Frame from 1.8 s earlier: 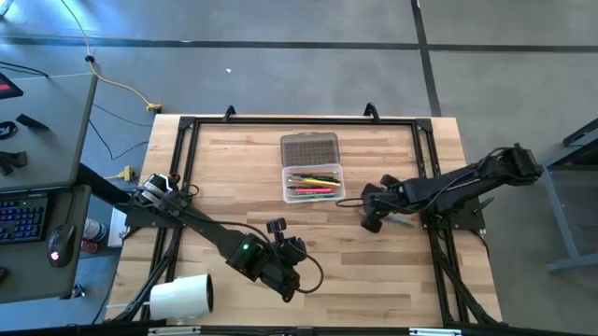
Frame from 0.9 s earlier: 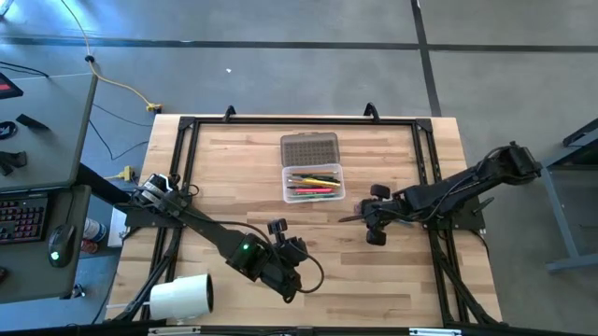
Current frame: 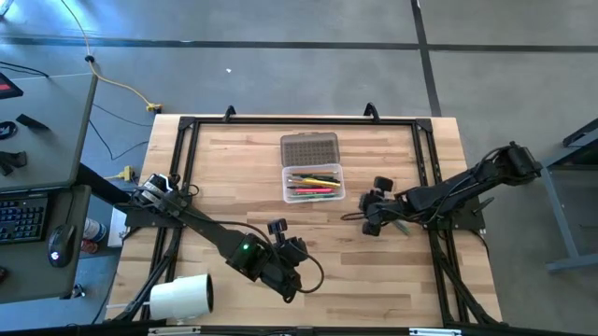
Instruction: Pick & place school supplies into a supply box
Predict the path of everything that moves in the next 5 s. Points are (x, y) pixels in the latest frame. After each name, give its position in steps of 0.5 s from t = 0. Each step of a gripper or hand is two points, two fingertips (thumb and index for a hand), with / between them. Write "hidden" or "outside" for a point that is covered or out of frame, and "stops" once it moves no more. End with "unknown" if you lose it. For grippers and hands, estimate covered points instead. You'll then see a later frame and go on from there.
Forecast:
purple-handled scissors: (384, 215) (387, 215) (386, 215) (386, 215) (386, 215) (378, 213) (368, 210) (351, 215) (324, 192) (313, 180) (313, 183)
robot's left gripper: (303, 248)/(303, 250) (303, 248)/(303, 250) (303, 248)/(303, 250) (303, 248)/(304, 251) (303, 248)/(304, 251) (304, 248)/(305, 251) (305, 247)/(306, 249) (308, 250)/(308, 253) (311, 253)/(311, 256) (308, 260)/(309, 262) (308, 261)/(309, 263)
robot's right gripper: (358, 207)/(360, 200) (367, 208)/(370, 202) (367, 207)/(370, 201) (367, 204)/(370, 199) (368, 210)/(370, 204) (369, 214)/(371, 208) (351, 215)/(351, 214) (333, 227)/(333, 227) (306, 199)/(306, 199) (294, 185)/(294, 185) (300, 189)/(300, 185)

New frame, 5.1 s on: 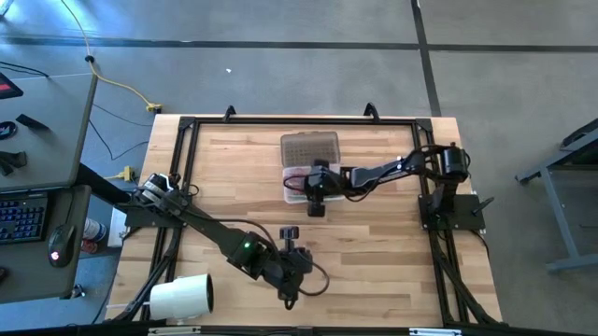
purple-handled scissors: (313, 184) (315, 195) (317, 199) (317, 196) (316, 197) (317, 199) (319, 200) (326, 199) stops
clear plastic supply box: (311, 168) (312, 179) (314, 185) (314, 185) (314, 185) (315, 186) (318, 186) (321, 185) stops
robot's left gripper: (309, 261)/(309, 263) (308, 261)/(308, 263) (309, 261)/(308, 264) (309, 261)/(308, 264) (308, 261)/(308, 264) (308, 261)/(308, 264) (308, 261)/(308, 264) (309, 261)/(309, 264) (308, 261)/(308, 264) (308, 261)/(308, 264) (289, 219)/(290, 222)
robot's right gripper: (301, 193)/(302, 187) (306, 213)/(305, 208) (305, 214)/(305, 209) (301, 199)/(301, 194) (304, 199)/(304, 194) (308, 205)/(309, 200) (316, 205)/(316, 200) (298, 204)/(298, 199) (301, 202)/(301, 197) (303, 199)/(303, 195) (317, 194)/(318, 189)

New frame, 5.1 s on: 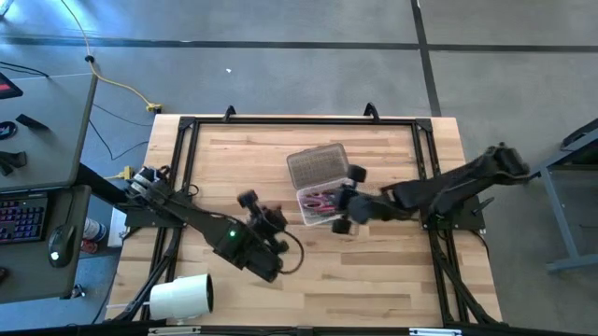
purple-handled scissors: (328, 201) (328, 201) (328, 201) (331, 206) (337, 213) (342, 218) (343, 219) (343, 217) (340, 214) (336, 213) (316, 214)
clear plastic supply box: (324, 185) (324, 185) (324, 185) (327, 189) (332, 194) (337, 197) (341, 202) (343, 208) (340, 211) (336, 210) (316, 212)
robot's left gripper: (281, 205)/(282, 207) (276, 158)/(278, 160) (295, 143)/(296, 143) (296, 157)/(297, 157) (307, 167)/(307, 168) (314, 173)/(315, 174) (336, 202)/(337, 203) (333, 209)/(334, 212) (324, 217)/(325, 218) (322, 220)/(322, 221) (300, 214)/(300, 214)
robot's right gripper: (324, 195)/(325, 192) (344, 223)/(344, 223) (346, 224)/(346, 224) (352, 228)/(352, 228) (356, 229)/(356, 229) (357, 229)/(357, 229) (356, 226)/(356, 226) (358, 237)/(358, 237) (355, 241)/(355, 241) (355, 210)/(355, 210) (347, 216)/(347, 216)

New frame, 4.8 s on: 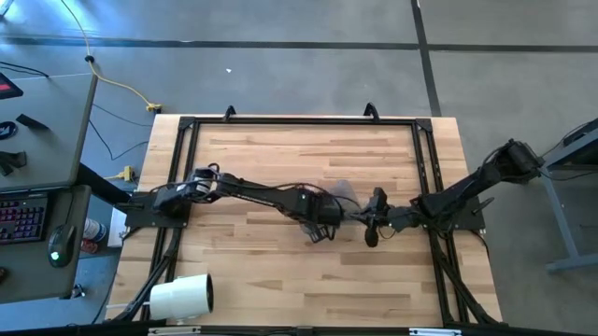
purple-handled scissors: (329, 212) (297, 217) stops
clear plastic supply box: (329, 209) (297, 216) stops
robot's left gripper: (307, 217)/(308, 219) (300, 215)/(301, 219) (257, 186)/(258, 188) (227, 198)/(227, 201) (228, 199)/(228, 203) (231, 194)/(231, 198) stops
robot's right gripper: (349, 215)/(349, 215) (342, 222)/(342, 222) (361, 215)/(361, 215) (372, 201)/(372, 201) (373, 198)/(372, 198) (379, 200)/(379, 200) (392, 193)/(392, 193) (386, 202)/(386, 202) (386, 204)/(386, 204) (384, 200)/(384, 200) (381, 211)/(381, 211)

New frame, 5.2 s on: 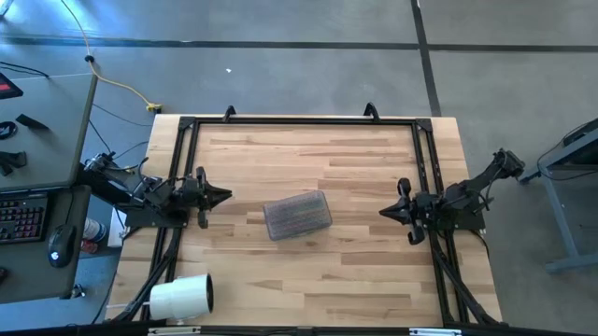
human hand: outside outside outside outside outside outside (55, 297)/(39, 281) (61, 293)/(44, 282) (70, 277)/(47, 266) (76, 252)/(51, 234) (77, 252)/(56, 235)

